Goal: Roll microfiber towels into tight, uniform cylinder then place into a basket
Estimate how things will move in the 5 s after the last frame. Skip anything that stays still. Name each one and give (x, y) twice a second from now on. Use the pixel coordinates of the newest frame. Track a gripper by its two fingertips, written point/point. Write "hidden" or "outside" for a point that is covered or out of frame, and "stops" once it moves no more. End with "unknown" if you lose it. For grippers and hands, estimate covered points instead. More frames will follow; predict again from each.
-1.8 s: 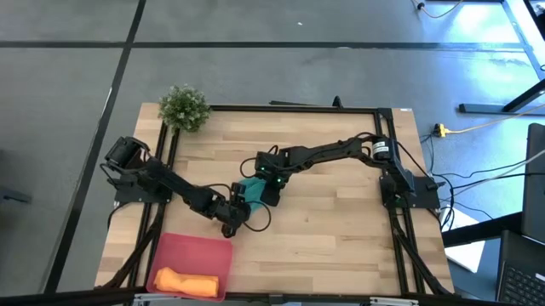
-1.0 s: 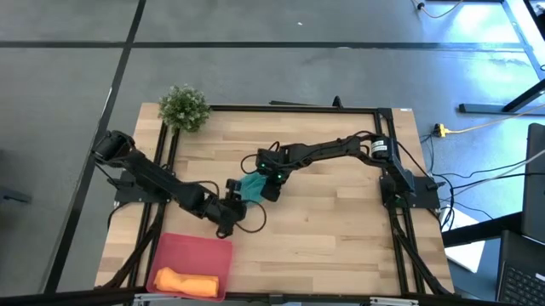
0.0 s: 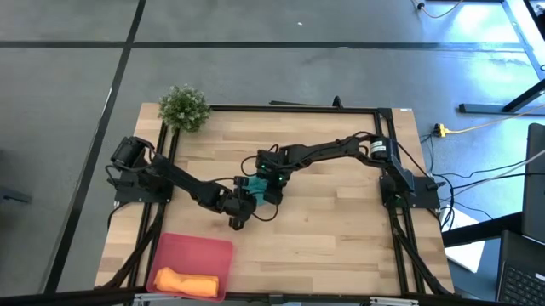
teal microfiber towel: (255, 193) (256, 193) (256, 194) (257, 194) (257, 194) (257, 195) (259, 205) (262, 211) stops
robot's left gripper: (251, 199)/(250, 205) (250, 201)/(249, 206) (248, 205)/(247, 210) (247, 210)/(246, 214) (247, 210)/(246, 214) (247, 210)/(246, 214) (244, 202)/(243, 206) (245, 202)/(245, 205) (247, 208)/(247, 212) (247, 198)/(246, 201) (255, 215)/(254, 219)
robot's right gripper: (270, 196)/(270, 194) (270, 193)/(272, 188) (279, 196)/(279, 190) (273, 209)/(271, 203) (274, 202)/(273, 195) (276, 199)/(276, 198) (281, 208)/(281, 208) (280, 218)/(280, 217) stops

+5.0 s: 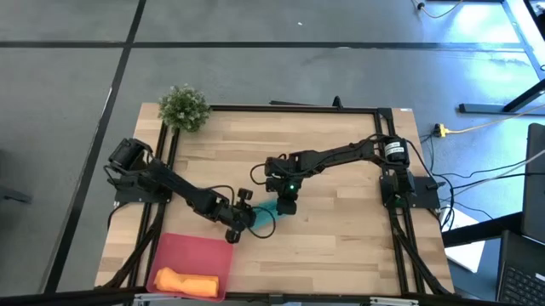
teal microfiber towel: (264, 213) (265, 211) (265, 210) (264, 209) (264, 208) (265, 207) stops
robot's left gripper: (255, 215)/(254, 219) (257, 218)/(255, 222) (256, 219)/(255, 222) (250, 211)/(249, 215) (249, 201)/(249, 205) (255, 207)/(255, 211) stops
robot's right gripper: (280, 215)/(280, 215) (276, 206)/(276, 206) (276, 204)/(276, 204) (276, 201)/(276, 200) (276, 201)/(276, 200) (276, 200)/(276, 200) (275, 198)/(275, 197) (273, 198)/(275, 196) (274, 192)/(275, 189) (277, 208)/(276, 202) (274, 206)/(273, 200)

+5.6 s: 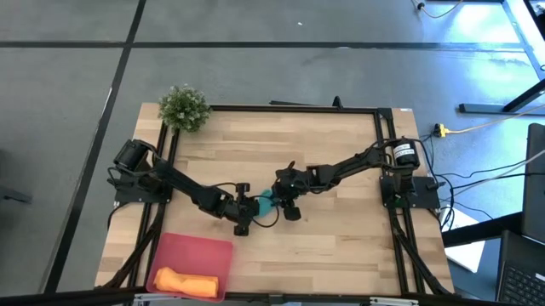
robot's left gripper: (253, 210)/(253, 213) (254, 209)/(254, 213) (254, 207)/(254, 211) (253, 202)/(254, 216) (253, 195)/(255, 217) (258, 196)/(263, 216) (261, 195)/(268, 214) (260, 194)/(265, 211) (261, 200)/(263, 207) stops

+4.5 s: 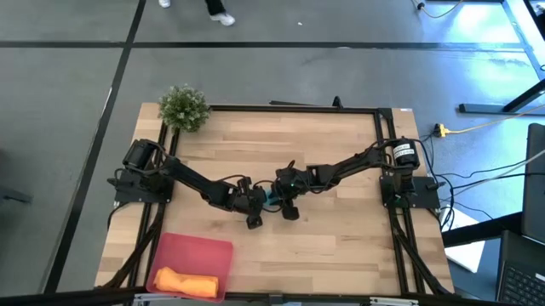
teal microfiber towel: (267, 200) (265, 199) (251, 194) (235, 208) (220, 235) (204, 262) (200, 268) stops
robot's left gripper: (261, 203)/(261, 203) (261, 204)/(261, 205) (249, 200)/(249, 201) (229, 200)/(229, 201) (204, 239)/(203, 240) (200, 264)/(200, 265) (200, 267)/(200, 268) (200, 270)/(200, 270) stops
robot's right gripper: (270, 205)/(269, 199) (268, 206)/(266, 196) (272, 202)/(268, 191) (286, 208)/(280, 196) (287, 223)/(280, 210) stops

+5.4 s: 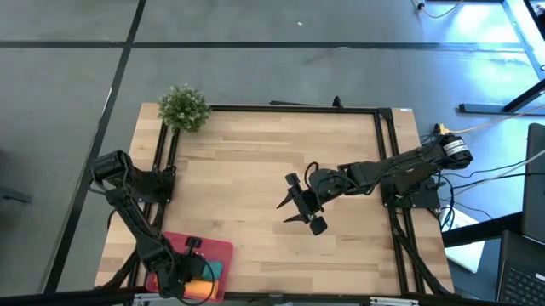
robot's left gripper: (202, 268)/(200, 274) (200, 269)/(197, 278) (202, 265)/(199, 275) (202, 262)/(199, 278) (202, 258)/(198, 281) (199, 251)/(194, 274) (205, 232)/(200, 256) (207, 203)/(204, 228) (206, 194)/(203, 218) (214, 190)/(208, 213) (222, 186)/(216, 208)
robot's right gripper: (284, 222)/(278, 210) (284, 223)/(278, 210) (284, 223)/(278, 210) (284, 223)/(278, 210) (284, 222)/(278, 210) (284, 223)/(278, 210) (284, 222)/(278, 210) (294, 216)/(288, 202) (315, 203)/(310, 189) (331, 193)/(328, 179) (336, 197)/(332, 184)

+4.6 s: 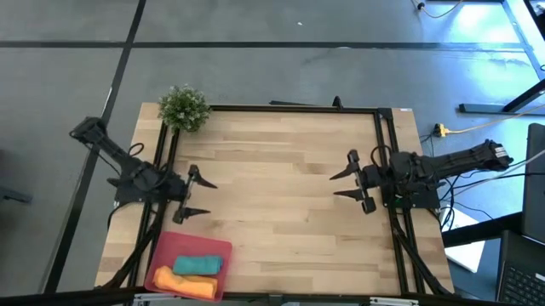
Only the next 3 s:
robot's right gripper: (333, 194)/(329, 180) (337, 197)/(333, 185) stops

